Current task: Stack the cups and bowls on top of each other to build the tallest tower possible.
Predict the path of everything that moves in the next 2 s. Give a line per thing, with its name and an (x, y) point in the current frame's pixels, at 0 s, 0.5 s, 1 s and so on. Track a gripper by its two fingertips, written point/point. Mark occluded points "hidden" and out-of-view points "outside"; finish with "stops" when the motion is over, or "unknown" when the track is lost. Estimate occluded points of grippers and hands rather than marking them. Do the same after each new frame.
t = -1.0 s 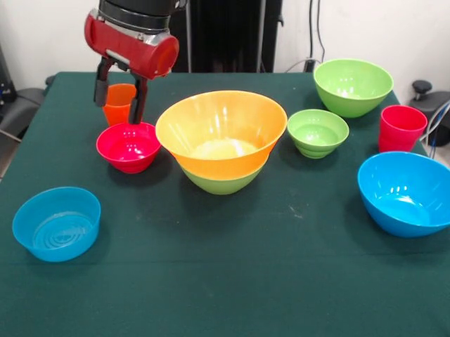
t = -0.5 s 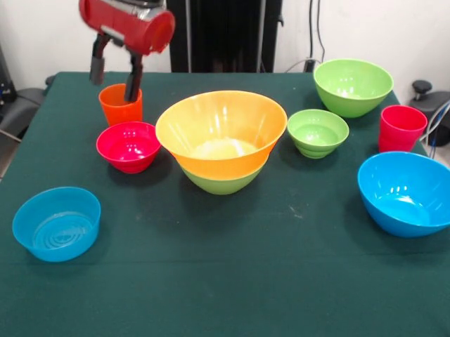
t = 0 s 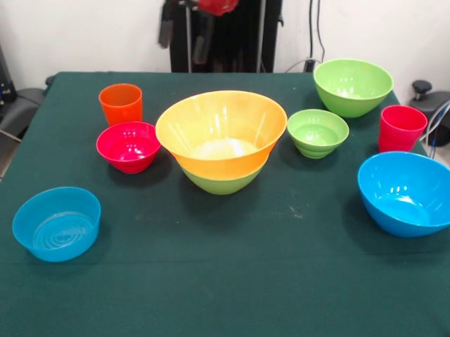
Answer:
gripper: (190, 62)/(164, 50) (244, 59)/(219, 49) (298, 66)/(274, 56) (279, 82)/(254, 70) (270, 112)/(245, 100)

